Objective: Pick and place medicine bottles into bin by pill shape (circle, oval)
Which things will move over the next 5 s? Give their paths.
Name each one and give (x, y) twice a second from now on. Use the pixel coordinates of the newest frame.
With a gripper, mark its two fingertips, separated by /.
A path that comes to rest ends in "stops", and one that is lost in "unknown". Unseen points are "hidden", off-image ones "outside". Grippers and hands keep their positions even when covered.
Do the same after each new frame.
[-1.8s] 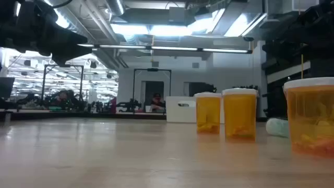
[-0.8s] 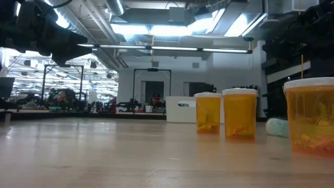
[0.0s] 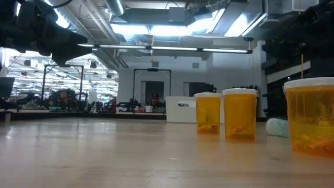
robot's left gripper: (92, 50)/(88, 41) (92, 50)/(88, 41) (92, 50)/(88, 41) (92, 50)/(88, 41) (92, 50)/(88, 41) (92, 50)/(88, 41) (92, 50)/(88, 41) (92, 49)/(88, 39) (93, 43)/(89, 29) (91, 61)/(87, 46) (93, 66)/(90, 53)
robot's right gripper: (283, 35)/(264, 50) (273, 12)/(260, 33) (269, 17)/(259, 37) (269, 19)/(259, 36) (265, 30)/(257, 45) (266, 27)/(258, 46) (287, 11)/(266, 38) (285, 21)/(265, 45) (281, 37)/(264, 59) (283, 55)/(266, 74) (284, 64)/(265, 78)

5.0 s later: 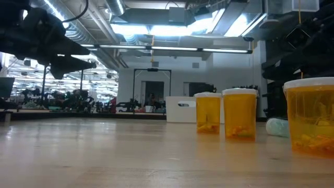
small orange pill bottle: (208, 113) (208, 113) (208, 113) (208, 113) (208, 113) (208, 113) (208, 113) (208, 113) (203, 80) (190, 84) (188, 98)
robot's left gripper: (93, 66)/(90, 53) (88, 86)/(89, 78) (128, 36)/(127, 27) (172, 52)/(175, 48) (188, 94)/(196, 91) (189, 99)/(198, 97) (204, 102)/(213, 102) (207, 101)/(215, 101) (200, 72)/(208, 69) (184, 79)/(191, 78) (187, 96)/(194, 95)

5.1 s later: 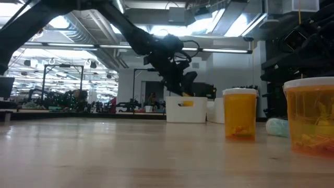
small orange pill bottle: (188, 101) (186, 109) (186, 110) stops
robot's left gripper: (187, 97)/(193, 97) (185, 100)/(192, 100) (186, 99)/(192, 100) (185, 98)/(194, 99) (191, 74)/(200, 72) (214, 51)/(223, 45) (217, 50)/(228, 44) (216, 52)/(227, 46) stops
robot's right gripper: (279, 67)/(263, 81) (279, 67)/(263, 81) (279, 67)/(263, 81) (279, 67)/(263, 81) (279, 67)/(263, 80) (279, 67)/(262, 79) (279, 66)/(264, 81) (285, 70)/(272, 83) (317, 120)/(295, 118) (322, 133)/(299, 127) (302, 129)/(279, 124)

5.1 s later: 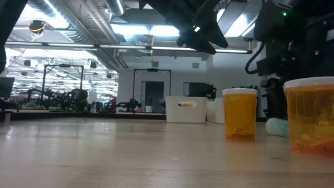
pink pill bottle: hidden hidden hidden hidden hidden hidden hidden (272, 125) (273, 95) (251, 72) (238, 61)
robot's left gripper: (215, 52)/(227, 46) (215, 52)/(227, 46) (216, 52)/(227, 46) (216, 52)/(227, 46) (216, 52)/(227, 46) (216, 52)/(227, 46) (216, 52)/(227, 46) (216, 52)/(227, 46) (215, 52)/(227, 46) (224, 47)/(234, 36) (227, 55)/(238, 47)
robot's right gripper: (307, 130)/(283, 125) (277, 124)/(269, 120) (290, 99)/(272, 96) (313, 117)/(289, 113) (318, 132)/(292, 126) (304, 133)/(280, 127) (294, 134)/(272, 128) (287, 133)/(280, 130) (289, 104)/(285, 103) (260, 85)/(259, 84) (237, 65)/(235, 65)

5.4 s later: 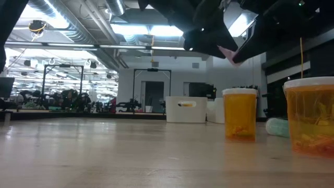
pink pill bottle: (230, 55) (230, 55) (230, 55) (230, 42) (227, 34) (222, 22) hidden hidden hidden hidden hidden
robot's left gripper: (226, 56)/(236, 49) (229, 54)/(233, 51) (230, 53)/(233, 51) (230, 51)/(233, 48) (226, 26)/(229, 24) (220, 29)/(224, 27) outside outside outside outside outside
robot's right gripper: (235, 64)/(233, 64) (234, 64)/(233, 64) (234, 63)/(233, 63) (232, 56)/(231, 56) (233, 26)/(231, 29) (245, 16)/(240, 23) outside/(238, 10) outside outside outside outside

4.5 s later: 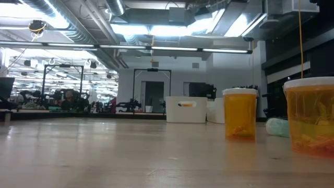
pink pill bottle: hidden hidden hidden hidden hidden (207, 26) (218, 42) (229, 59) hidden hidden hidden
robot's left gripper: outside outside outside outside outside outside outside outside (175, 5)/(183, 6) (165, 18)/(170, 21) (154, 33)/(158, 39)
robot's right gripper: outside outside outside outside outside outside (213, 38)/(217, 37) (233, 72)/(236, 72) (239, 104)/(240, 104) (237, 109)/(238, 109) (240, 108)/(241, 108)

